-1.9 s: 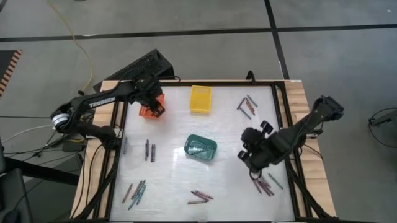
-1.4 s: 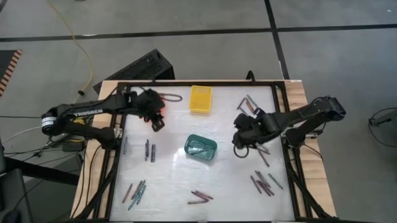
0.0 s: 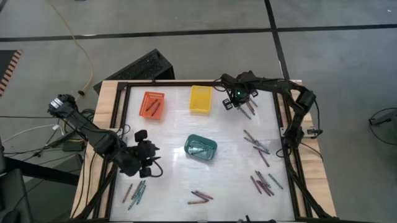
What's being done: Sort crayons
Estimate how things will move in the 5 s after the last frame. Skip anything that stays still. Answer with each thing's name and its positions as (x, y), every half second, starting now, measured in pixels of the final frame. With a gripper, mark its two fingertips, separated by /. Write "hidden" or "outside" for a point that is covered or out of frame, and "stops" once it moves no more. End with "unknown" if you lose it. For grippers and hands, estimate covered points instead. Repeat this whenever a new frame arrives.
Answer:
purple crayon: (241, 103) (241, 103) (241, 103) (240, 103) (239, 103) (238, 103) (232, 108) (224, 114) (217, 121) hidden hidden
left gripper: (159, 149)/(161, 157) (158, 152)/(159, 160) (157, 153)/(158, 162) (157, 152)/(158, 161) (157, 152)/(158, 161) (158, 152)/(159, 160) (157, 152)/(158, 161) (156, 153)/(157, 162) (156, 154)/(156, 163) stops
right gripper: (243, 100)/(237, 103) (244, 101)/(237, 102) (244, 102)/(238, 103) (242, 102)/(238, 102) (241, 101)/(238, 102) (240, 101)/(237, 102) (235, 107)/(232, 108) (228, 115)/(226, 116) (222, 122)/(220, 124) (216, 138)/(215, 140) (211, 156)/(211, 159)

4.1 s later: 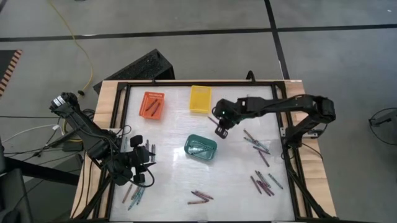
purple crayon: (215, 122) hidden hidden (202, 162) (196, 155) (190, 148) (188, 145) (188, 145) (187, 145) (184, 139) (168, 117)
left gripper: (156, 154)/(156, 163) (155, 155)/(156, 164) (155, 156)/(155, 165) (155, 153)/(156, 161) (168, 148)/(168, 156) (180, 143)/(180, 151) (186, 142)/(185, 149) (187, 144)/(186, 148) (187, 144)/(187, 146) (185, 138)/(184, 139) (171, 115)/(170, 117)
right gripper: (220, 124)/(218, 126) (215, 142)/(214, 144) (210, 160)/(210, 162) (207, 163)/(207, 165) (199, 155)/(199, 158) (191, 147)/(191, 150) (188, 144)/(188, 146) (188, 144)/(188, 147) (188, 144)/(188, 147) (191, 138)/(191, 145) (198, 133)/(198, 141)

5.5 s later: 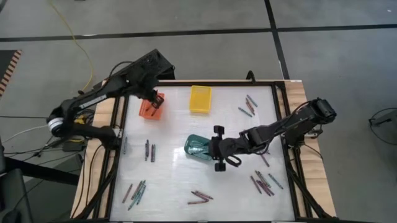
left gripper: (153, 102)/(151, 103) (153, 105)/(150, 107) (154, 104)/(147, 108) (143, 106)/(138, 112) (138, 137)/(133, 143) (141, 147)/(136, 154) (143, 147)/(138, 154) (139, 149)/(134, 156) (135, 155)/(132, 162) (136, 161)/(138, 167) (144, 159)/(150, 163)
right gripper: (203, 145)/(202, 154) (207, 152)/(207, 160) (208, 154)/(209, 163) (208, 154)/(209, 163) (209, 155)/(209, 164) (210, 157)/(211, 166) (212, 159)/(214, 167) (213, 159)/(215, 167) (214, 159)/(216, 168) (215, 160)/(217, 168) (217, 162)/(218, 170)

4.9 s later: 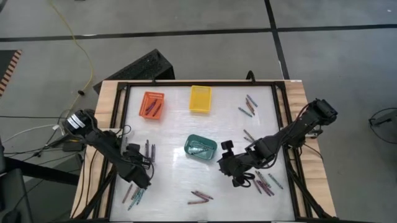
dark green crayon: (148, 148) (148, 148) (148, 148) (148, 148) (148, 149) (148, 150) (144, 146) (152, 141) (170, 143) (189, 148) hidden
purple crayon: (146, 152) (146, 152) (146, 152) (146, 152) (148, 151) (153, 150) (155, 149) (155, 149) hidden (155, 149) (155, 149)
left gripper: (144, 159)/(150, 164) (145, 157)/(151, 161) (145, 155)/(152, 158) (145, 153)/(150, 156) (145, 153)/(150, 155) (146, 153)/(150, 155) (142, 149)/(145, 150) (149, 144)/(151, 145) (167, 144)/(169, 146) (186, 145)/(185, 148) (195, 146)/(194, 149)
right gripper: (216, 162)/(218, 170) (217, 162)/(219, 170) (217, 162)/(219, 170) (216, 162)/(218, 171) (216, 163)/(218, 171) (216, 163)/(218, 171) (217, 164)/(219, 172) (217, 163)/(219, 171) (215, 159)/(217, 168) (221, 158)/(222, 166) (234, 157)/(233, 165)

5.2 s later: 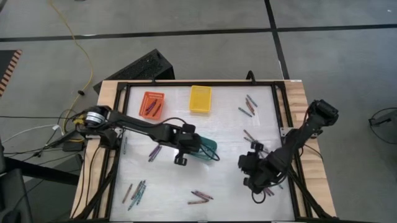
brown crayon: (249, 135) (249, 135) (249, 135) hidden hidden hidden hidden (222, 120) (211, 107) (200, 96) (199, 97)
light teal crayon: (262, 146) (262, 146) hidden (262, 146) (262, 146) (263, 145) (268, 142) (273, 140) (276, 138) stops
left gripper: (196, 147)/(195, 149) (197, 146)/(196, 151) (197, 150)/(195, 158) (193, 170)/(190, 178) (188, 178)/(186, 186) (183, 183)/(182, 191) (177, 173)/(178, 181) (171, 163)/(175, 170) (165, 160)/(170, 168) (158, 162)/(161, 170) (152, 165)/(154, 172)
right gripper: (240, 157)/(238, 165) (248, 147)/(244, 155) (248, 134)/(245, 141) (249, 132)/(245, 137) (250, 133)/(247, 137) (249, 133)/(246, 136) (239, 127)/(236, 130) (229, 121)/(226, 124) (213, 106)/(210, 108) (202, 96)/(200, 98) (203, 95)/(198, 99)

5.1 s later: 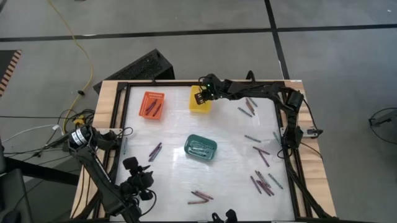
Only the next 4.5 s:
left gripper: (151, 165)/(153, 172) (151, 164)/(154, 171) (161, 159)/(164, 166) (187, 149)/(185, 157) (180, 144)/(177, 152) (166, 141)/(162, 148) (151, 138)/(146, 145) (156, 142)/(152, 149) (157, 147)/(154, 152) (157, 148)/(155, 153)
right gripper: (203, 95)/(198, 100) (203, 96)/(197, 101) (206, 102)/(201, 108) (216, 118)/(214, 124) (221, 125)/(220, 132) (225, 131)/(224, 138) (230, 136)/(229, 144) stops

